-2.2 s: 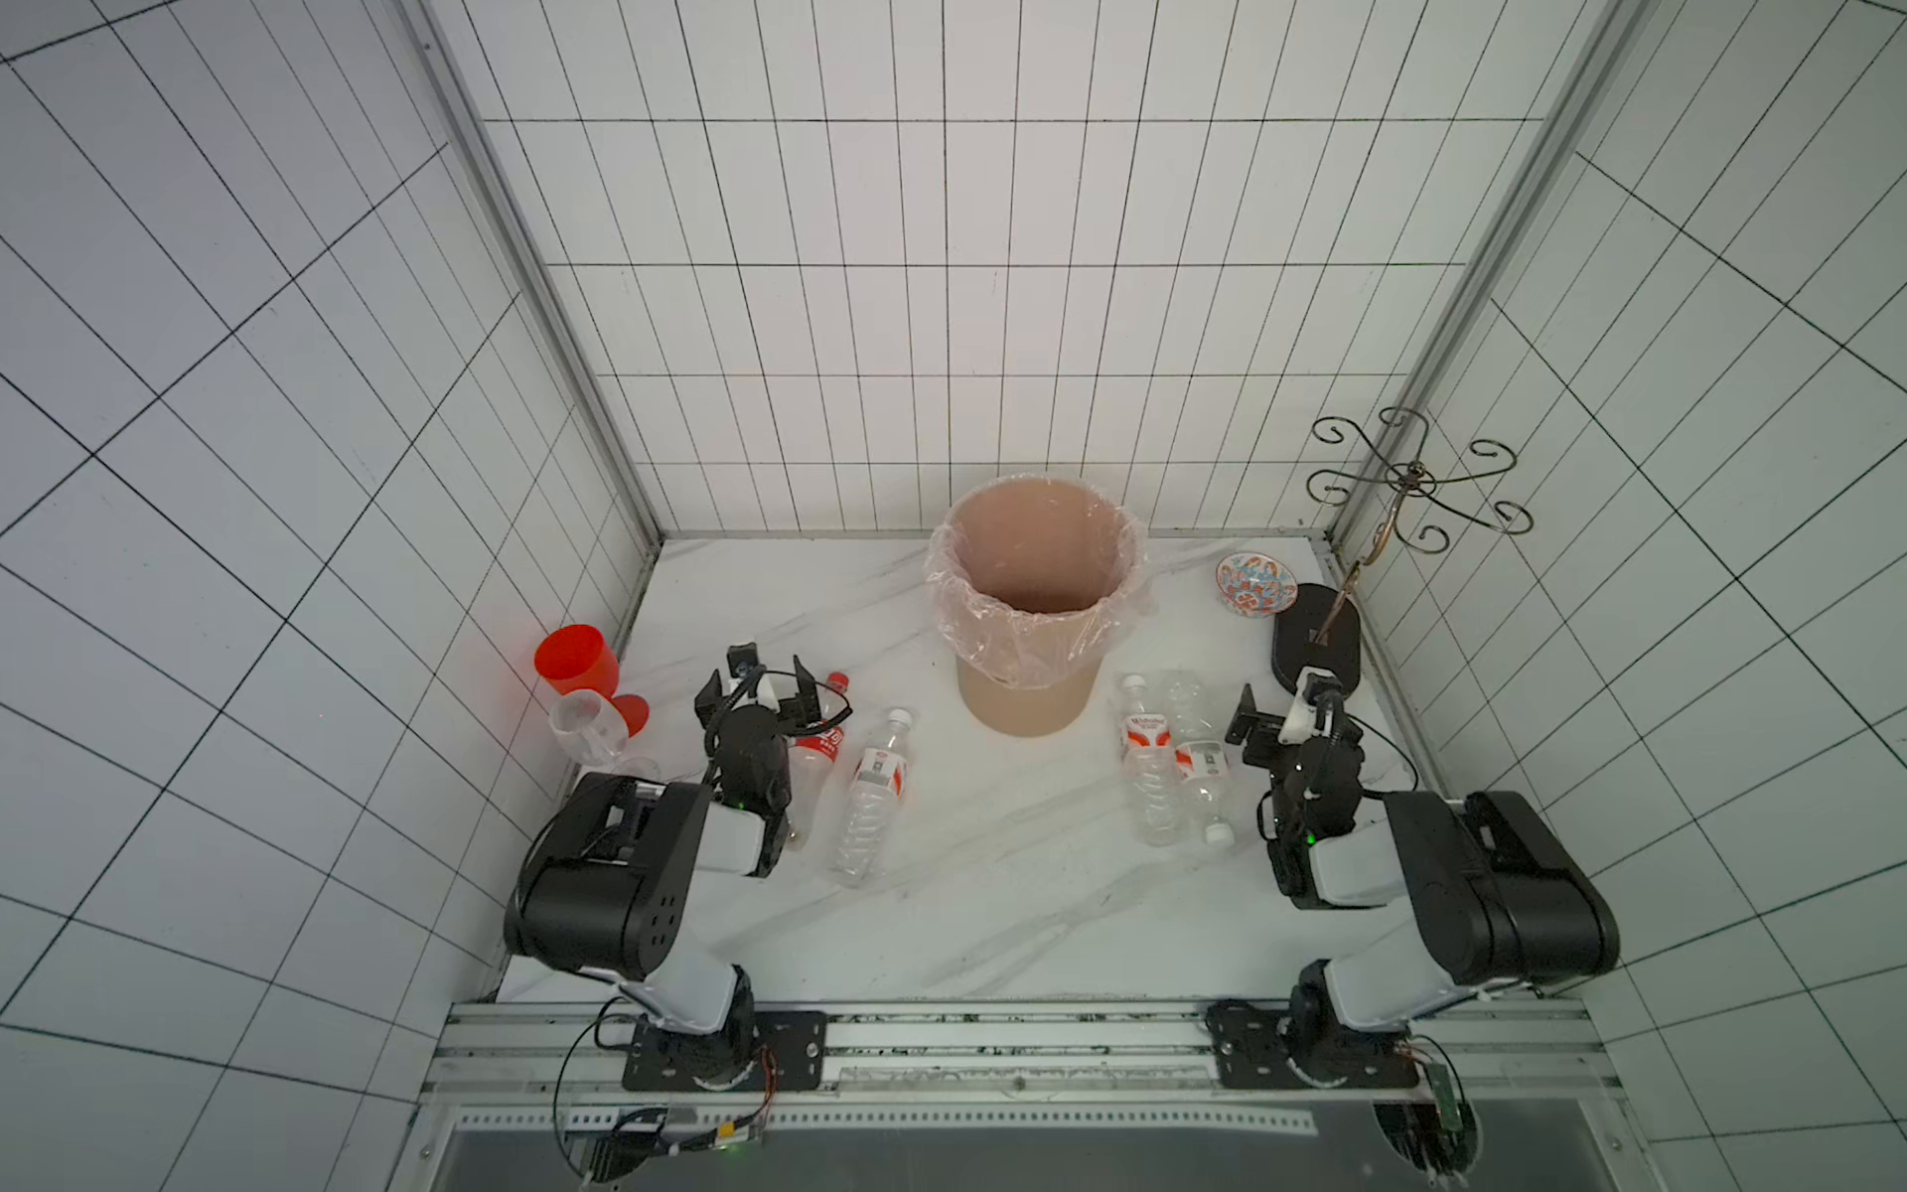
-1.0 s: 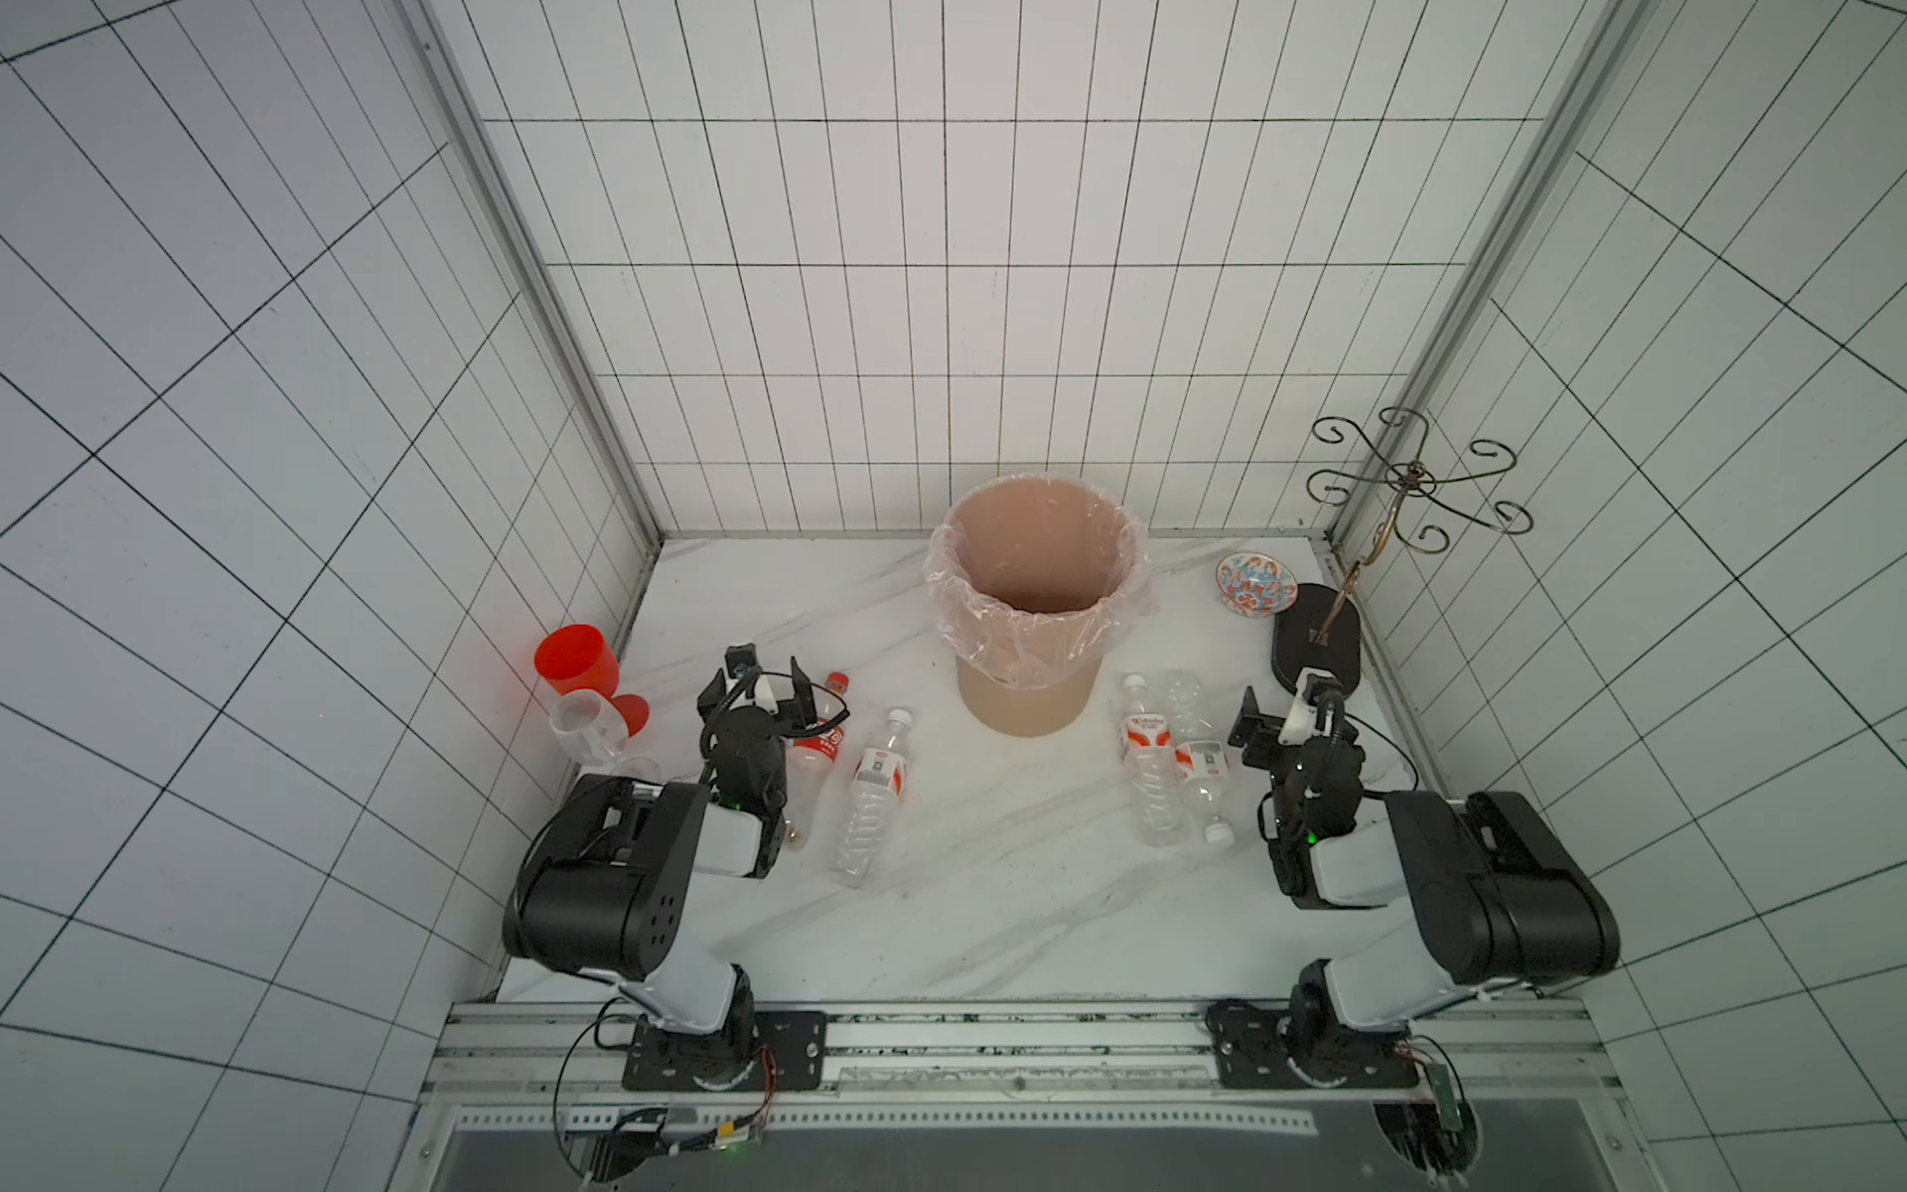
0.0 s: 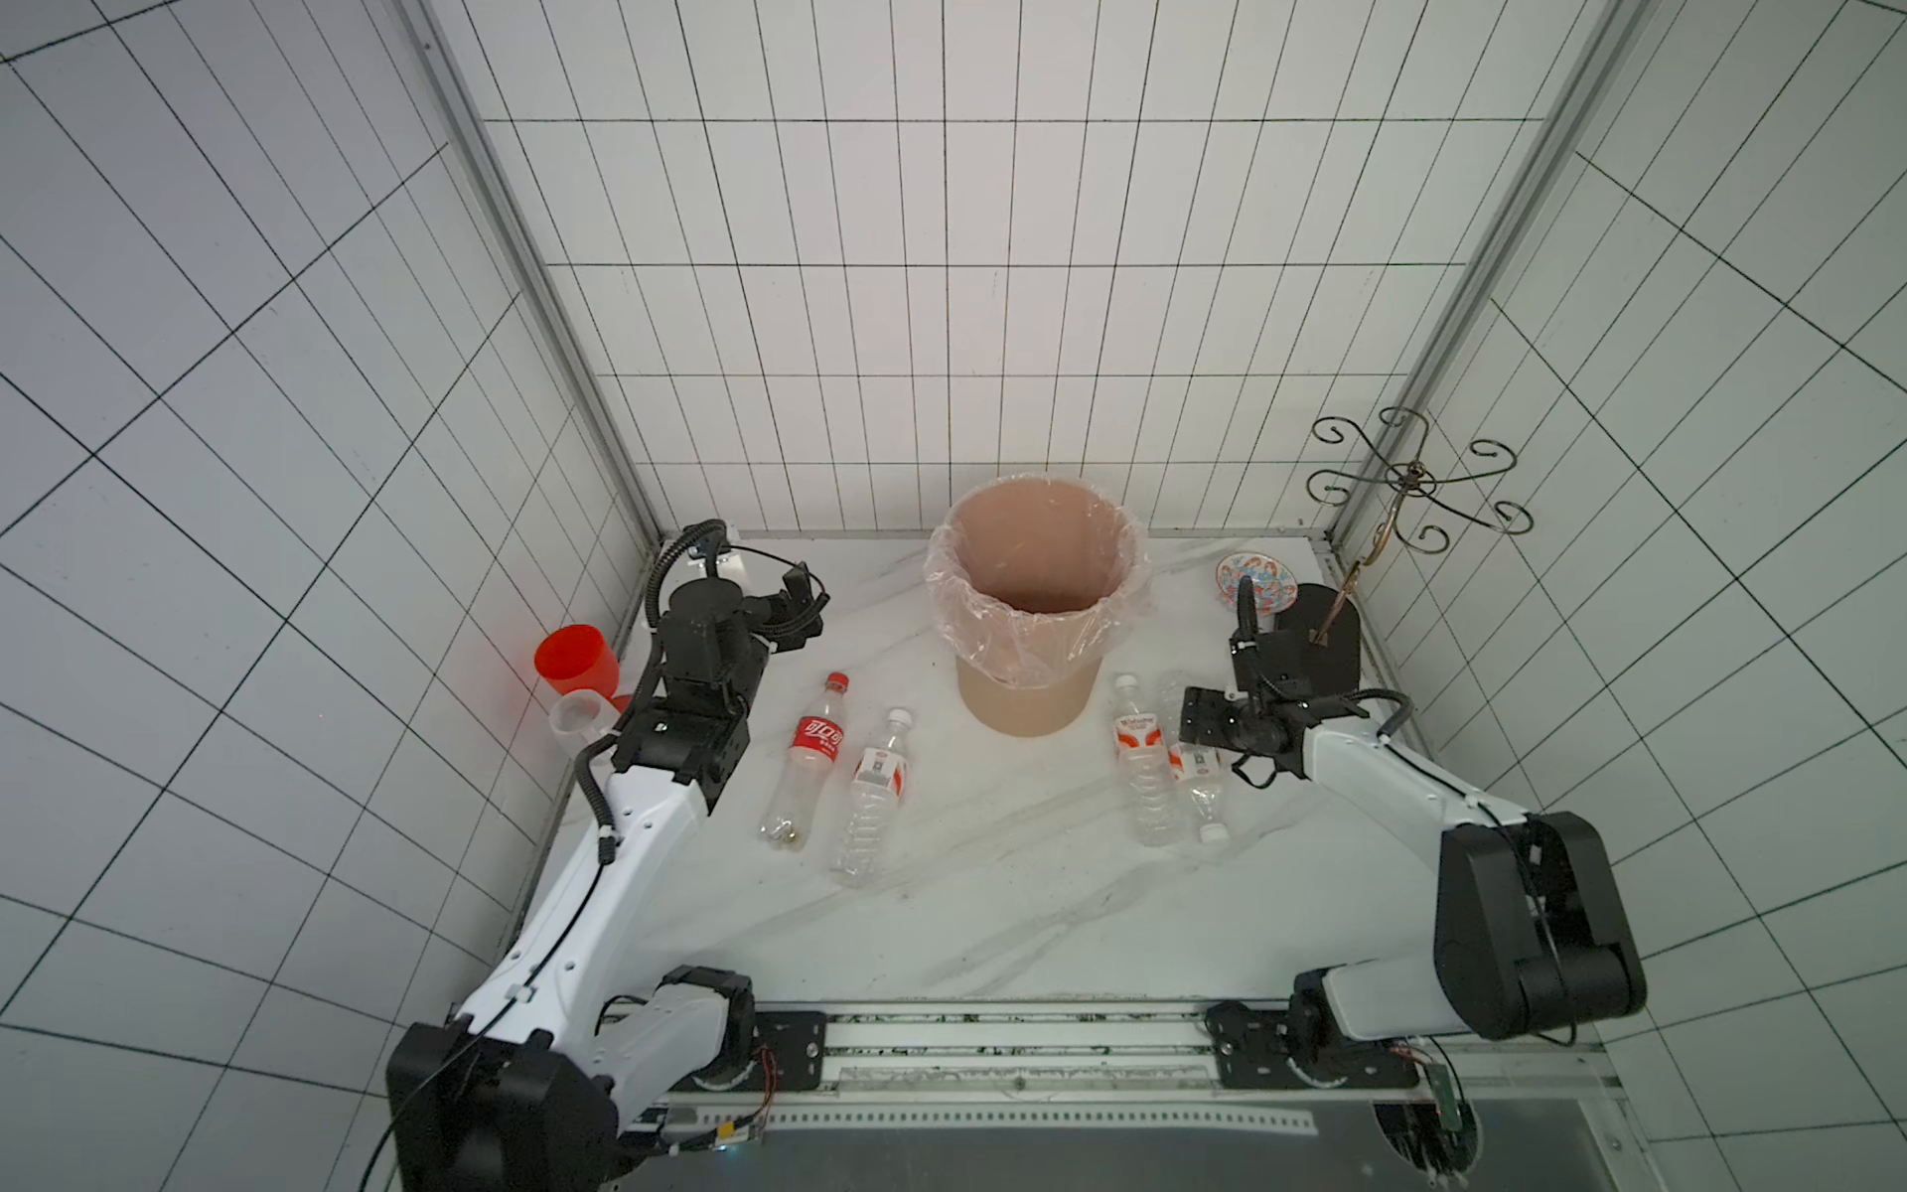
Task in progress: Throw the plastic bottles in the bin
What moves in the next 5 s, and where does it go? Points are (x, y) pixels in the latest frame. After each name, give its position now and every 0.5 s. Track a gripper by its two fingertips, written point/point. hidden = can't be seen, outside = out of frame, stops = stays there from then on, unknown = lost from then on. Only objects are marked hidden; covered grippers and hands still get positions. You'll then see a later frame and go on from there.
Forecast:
clear water bottle with white cap: (1195, 757) (1198, 757) (1225, 718) (1231, 495) hidden hidden hidden hidden hidden hidden hidden
clear water bottle with white cap: (1141, 760) (1144, 760) (1150, 760) (1144, 760) (1144, 760) (1146, 760) (1148, 760) (1152, 760) (1172, 747) (1228, 630) (1214, 502)
left gripper: (763, 587)/(822, 581) (787, 599)/(846, 587) stops
right gripper: (1183, 718)/(1236, 718) (1177, 733)/(1222, 733) (1201, 697)/(1249, 697) (1204, 473)/(1263, 480) (1168, 405)/(1244, 405) (1142, 499)/(1221, 492) (1132, 647)/(1197, 643) (1129, 744)/(1182, 741) (1150, 753)/(1196, 749) (1200, 643)/(1257, 641) (1201, 471)/(1275, 473)

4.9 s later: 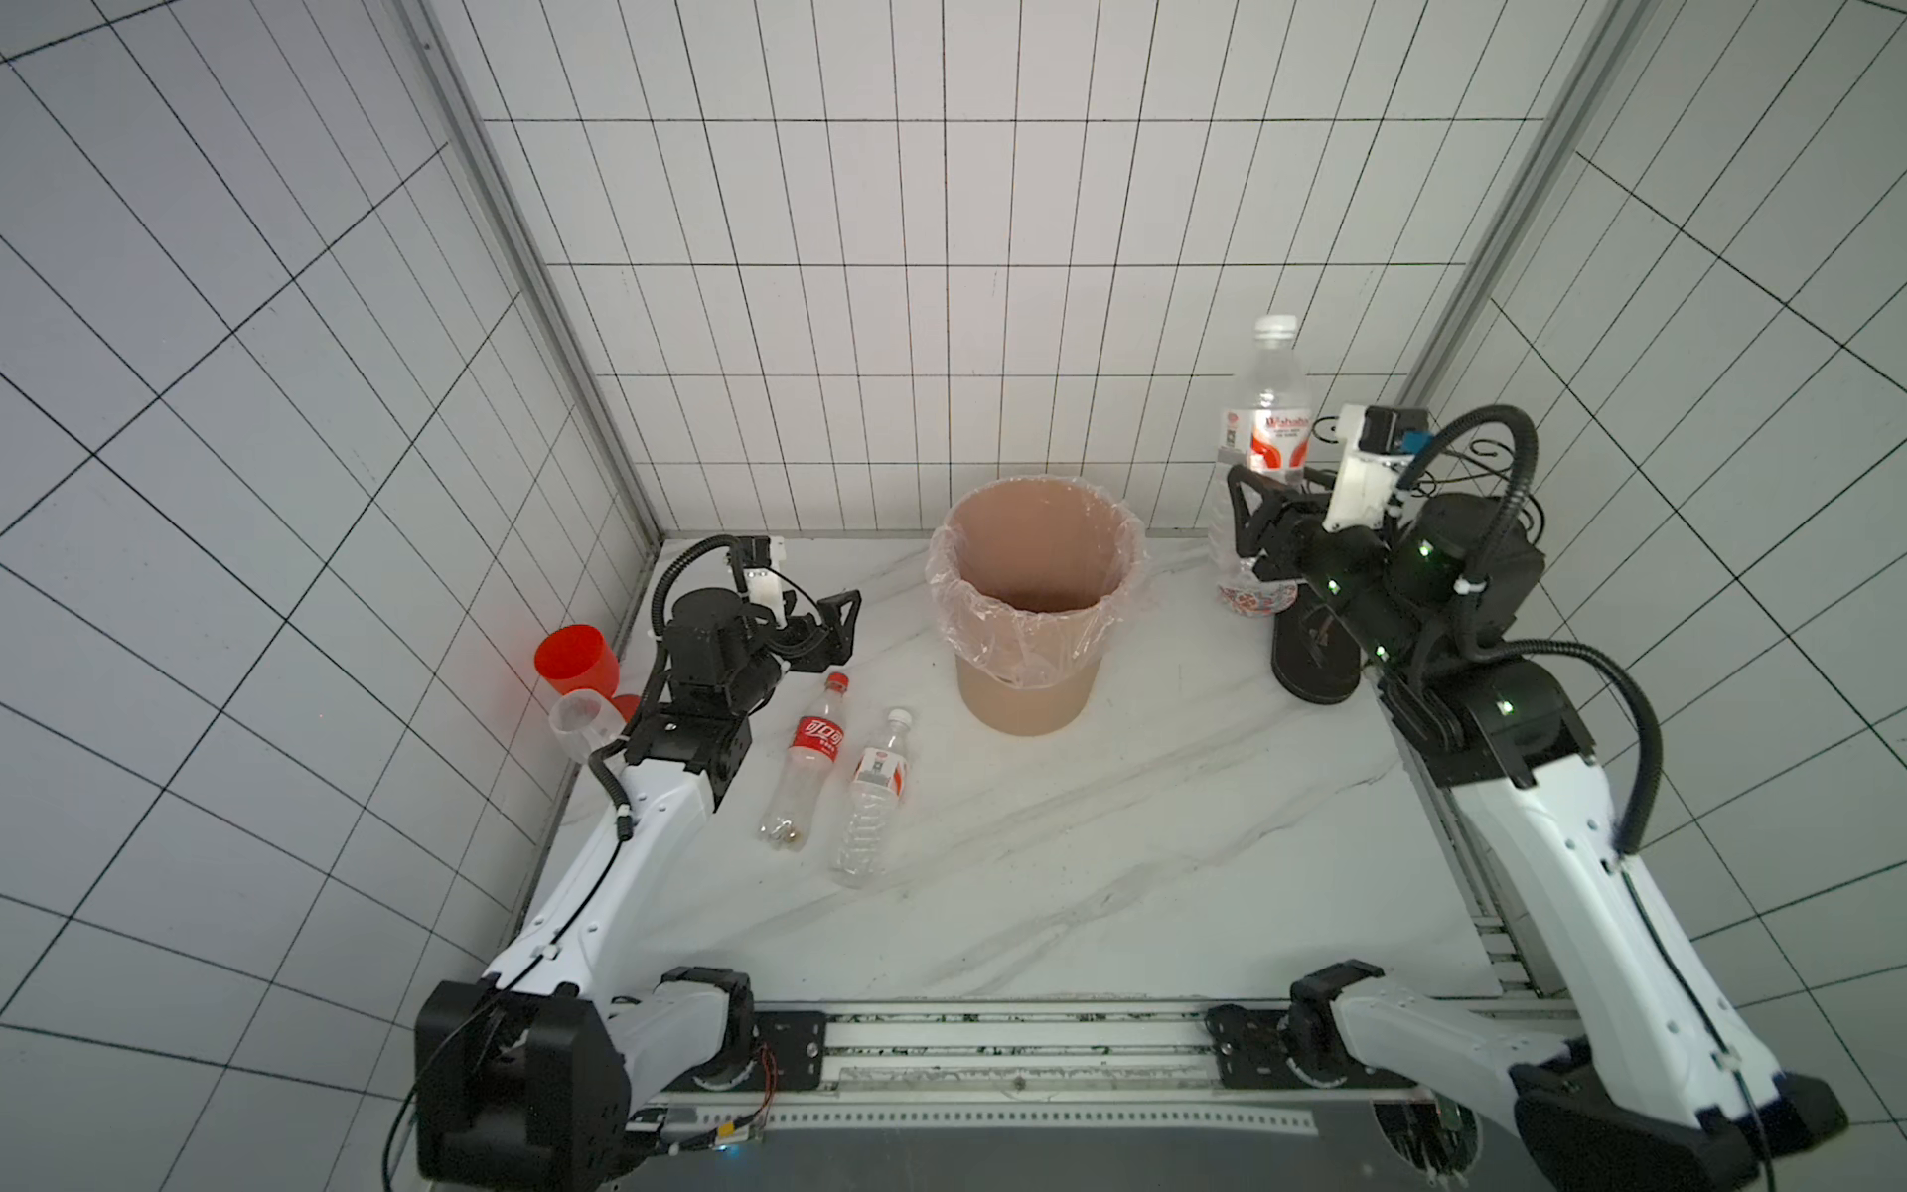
clear water bottle with white cap: (1266, 468) (1070, 597) hidden hidden hidden hidden hidden hidden hidden hidden hidden
clear water bottle with white cap: (873, 796) (873, 796) (873, 796) (873, 796) (873, 796) (879, 796) (884, 793) (849, 634) (955, 511) (1171, 510) (1207, 616)
left gripper: (802, 602)/(861, 590) (799, 602)/(859, 590) (805, 634)/(865, 623) (826, 729)/(885, 722) (844, 785)/(904, 783) (855, 802)/(918, 802) (862, 799)/(911, 802) (820, 648)/(886, 643) (815, 531)/(892, 516) (834, 534)/(903, 514) (720, 632)/(777, 617)
right gripper: (1231, 471)/(1305, 477) (1119, 471)/(1193, 464) (1210, 514)/(1291, 502) (1200, 626)/(1264, 621) (1211, 664)/(1271, 661) stops

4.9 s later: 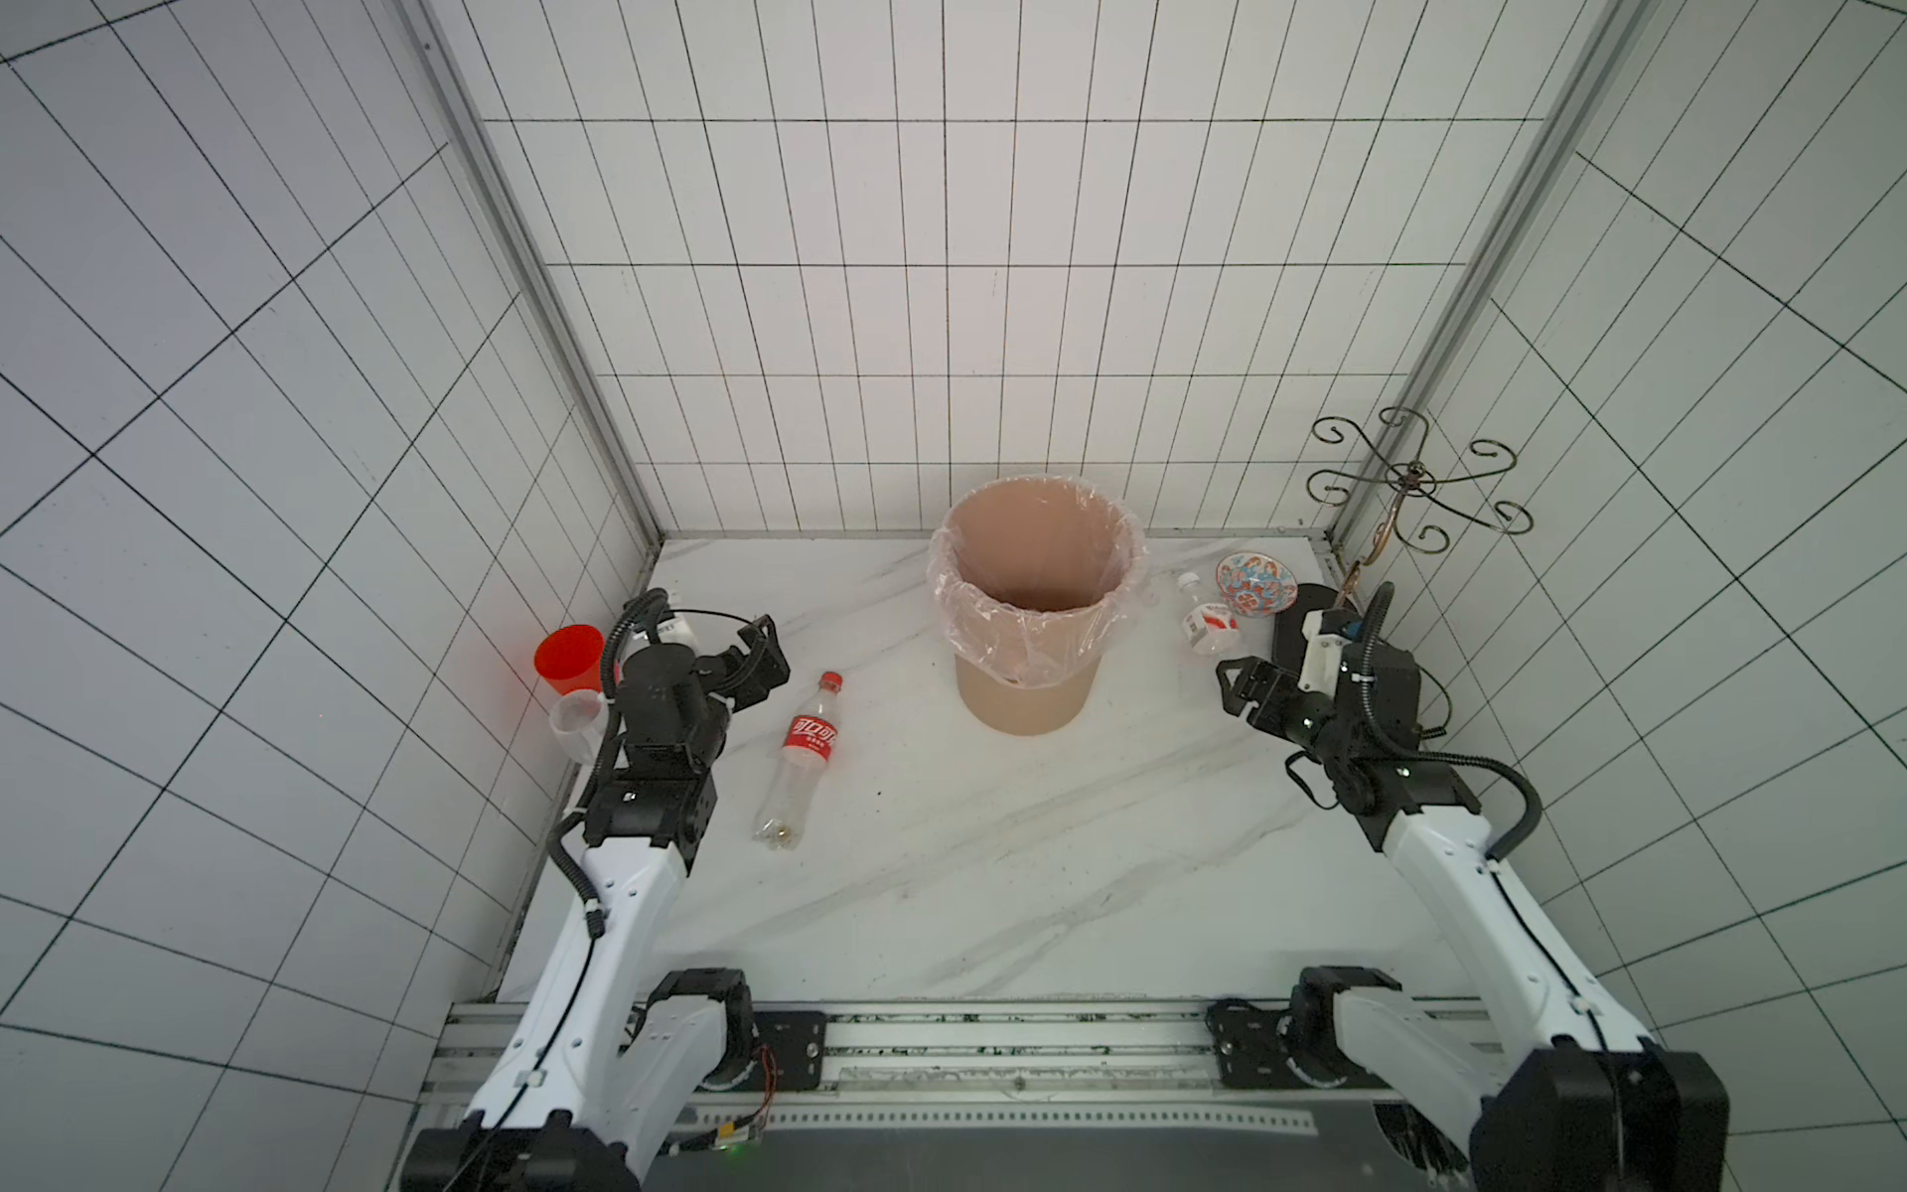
clear water bottle with white cap: (1207, 611) (1207, 650) (1213, 662) (1213, 661) (1213, 658) (1220, 648) (1284, 533) (1120, 450) (1010, 554) (1013, 575) (1013, 575)
left gripper: (715, 632)/(772, 617) (751, 632)/(807, 620) (760, 636)/(817, 624) (771, 639)/(828, 627) (778, 641)/(835, 629) (781, 641)/(838, 629) (781, 641)/(840, 629) (781, 641)/(840, 629) (781, 641)/(840, 629) (777, 686)/(836, 681) (795, 727)/(854, 728)
right gripper: (1219, 670)/(1275, 668) (1207, 688)/(1257, 676) (1207, 632)/(1252, 617) (1196, 650)/(1243, 635) (1193, 650)/(1237, 635) (1201, 643)/(1244, 632) (1251, 536)/(1314, 539) (1093, 456)/(1156, 450) (1120, 444)/(1207, 429) (1208, 581)/(1272, 580) (1202, 639)/(1261, 636)

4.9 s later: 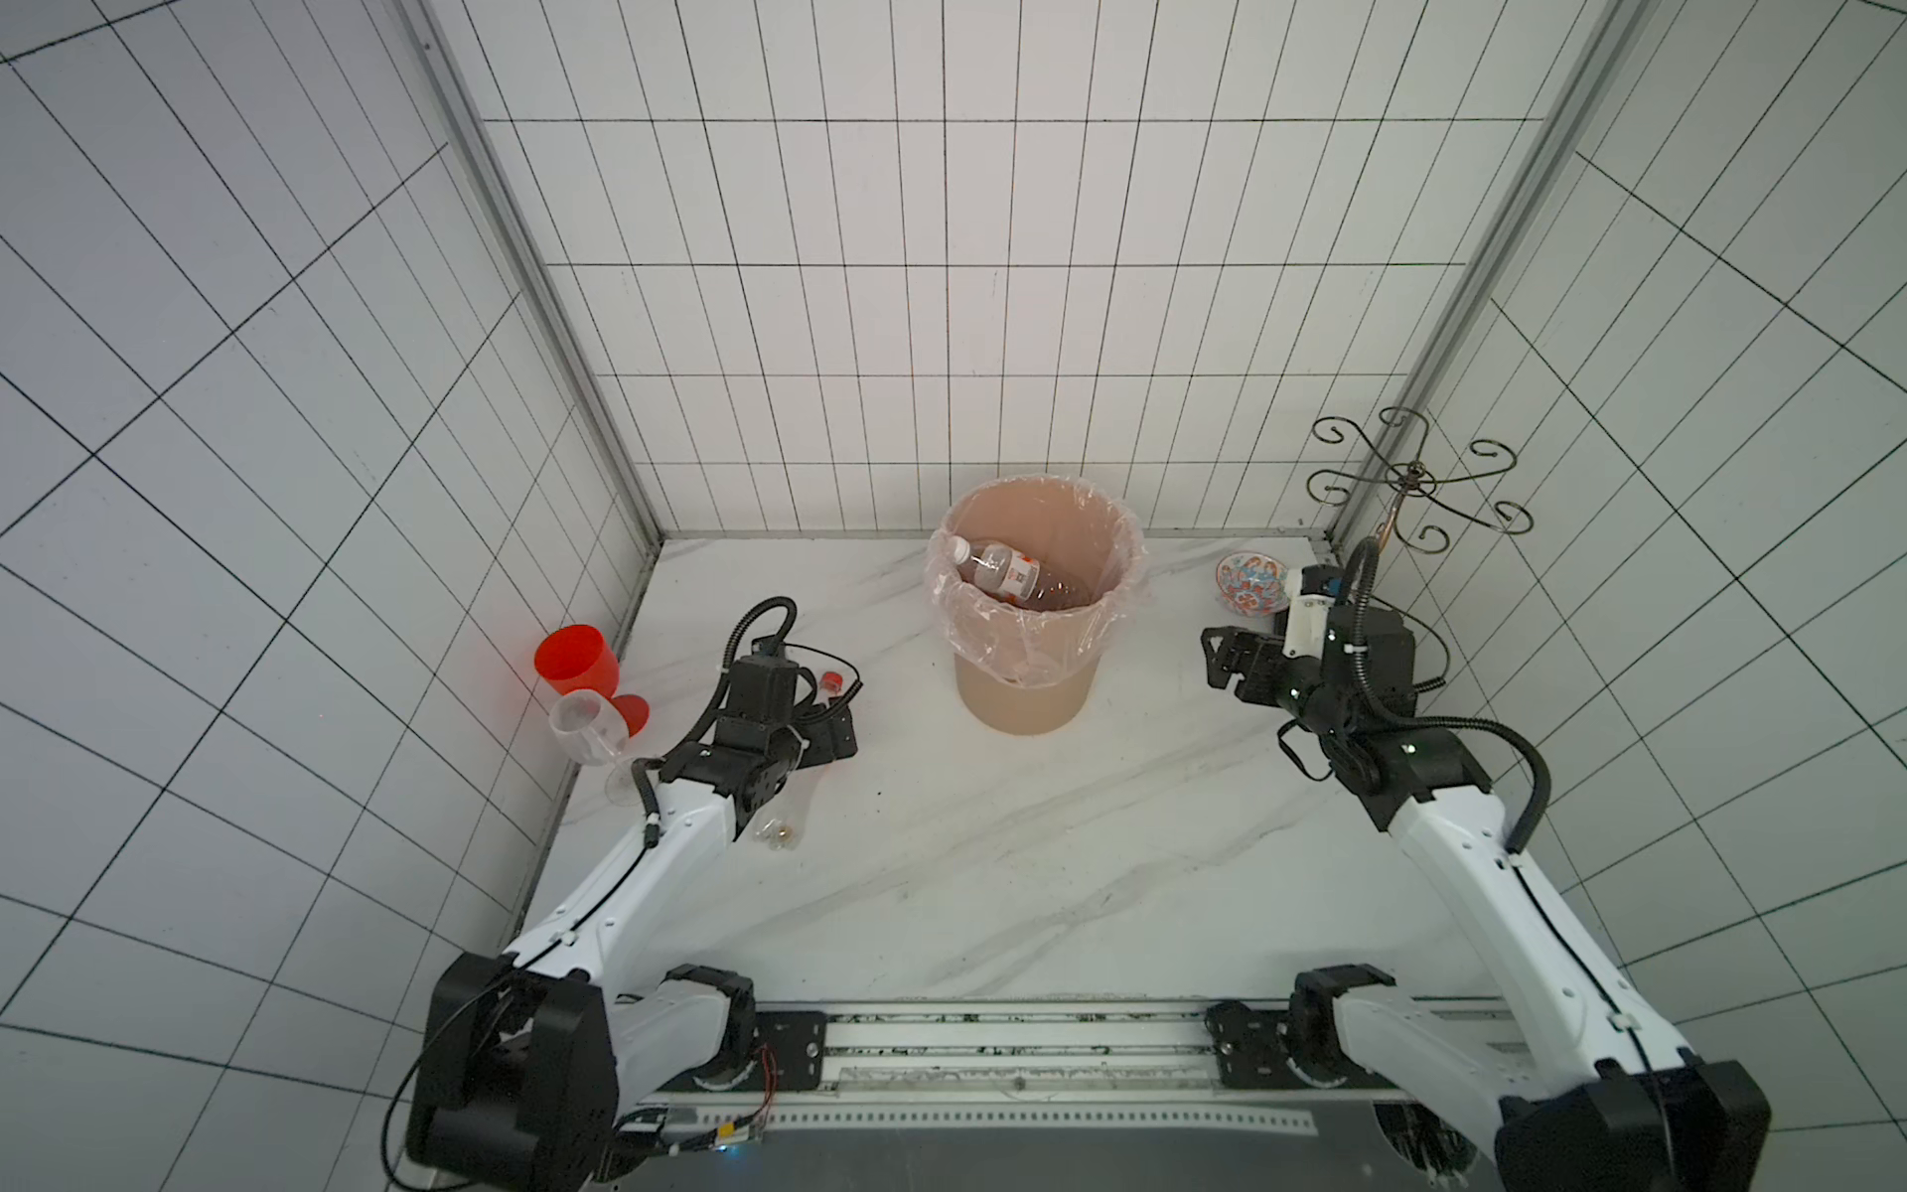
cola bottle with red cap: (802, 760) (802, 760) (805, 760) (810, 760) (779, 587) (953, 472) (1071, 560) (1046, 583) stops
left gripper: (796, 724)/(855, 724) (791, 740)/(851, 742) (790, 749)/(846, 752) (790, 754)/(840, 757) (753, 589)/(817, 579) (926, 431)/(999, 417) (845, 458)/(922, 448) (756, 656)/(815, 649) (696, 683)/(765, 672) (689, 694)/(770, 672) (711, 673)/(792, 659)
right gripper: (1201, 638)/(1260, 635) (1205, 644)/(1265, 641) (1208, 648)/(1268, 645) (1210, 650)/(1269, 647) (1210, 650)/(1269, 647) (1212, 647)/(1269, 644) (1213, 647)/(1269, 644) (1223, 647)/(1280, 639) (1258, 670)/(1325, 658) (1262, 679)/(1342, 688) (1249, 668)/(1329, 676)

